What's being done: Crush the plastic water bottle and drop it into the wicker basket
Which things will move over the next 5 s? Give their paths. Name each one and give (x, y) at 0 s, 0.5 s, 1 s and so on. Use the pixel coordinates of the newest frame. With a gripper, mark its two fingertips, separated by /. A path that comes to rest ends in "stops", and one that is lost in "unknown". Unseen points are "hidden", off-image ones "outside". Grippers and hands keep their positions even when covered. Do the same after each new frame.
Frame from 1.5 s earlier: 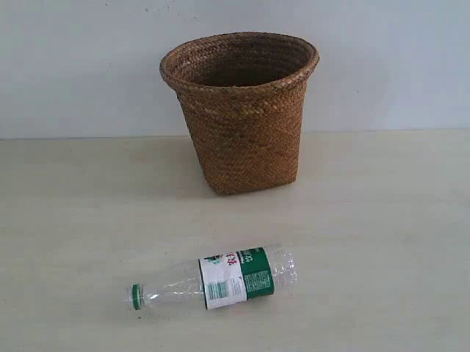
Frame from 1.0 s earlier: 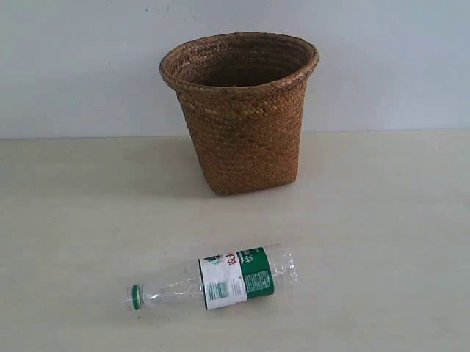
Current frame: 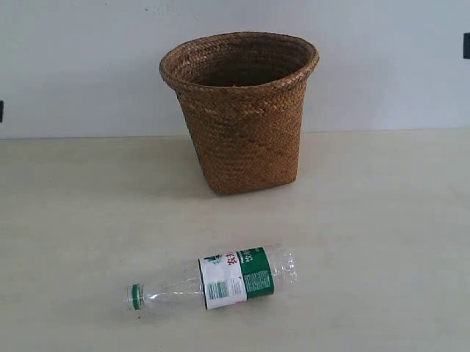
clear plastic water bottle: (215, 281) (215, 281) (215, 281) (215, 281) (216, 279) (222, 273) (223, 273) (223, 275) (222, 278) stops
robot's left gripper: outside (100, 206)/(101, 209) (135, 247)/(134, 297) (143, 261)/(138, 310) (151, 264)/(145, 312) (156, 282)/(154, 306) (157, 282)/(156, 306) stops
robot's right gripper: outside (343, 152)/(343, 152) (296, 205)/(296, 205) (292, 211)/(292, 211) (290, 213)/(290, 213) (281, 213)/(281, 213) (222, 251)/(222, 251) (204, 267)/(204, 267) (210, 282)/(210, 282) (213, 288)/(213, 288) (219, 285)/(219, 285)

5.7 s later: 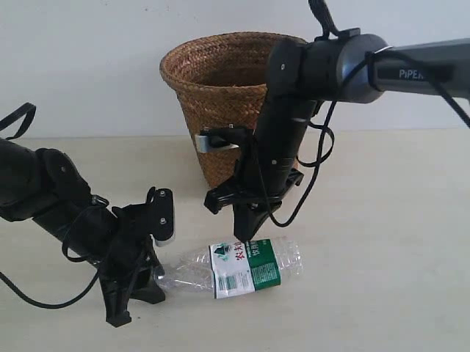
clear plastic water bottle: (226, 270) (225, 275) (224, 277) (229, 259) (239, 220) hidden hidden hidden hidden hidden hidden
robot's left gripper: (160, 278)/(160, 301) (160, 278)/(160, 301) (160, 278)/(160, 301) (160, 275)/(160, 297) (168, 209)/(167, 234) outside/(188, 7) outside/(216, 23) (184, 70)/(185, 73) (74, 98)/(76, 100) outside outside
robot's right gripper: (239, 236)/(239, 236) (247, 274)/(247, 274) (246, 280)/(246, 280) (242, 209)/(242, 209) (418, 176)/(419, 176) (396, 193)/(396, 193) (395, 192)/(395, 192) (393, 185)/(393, 185) outside outside outside

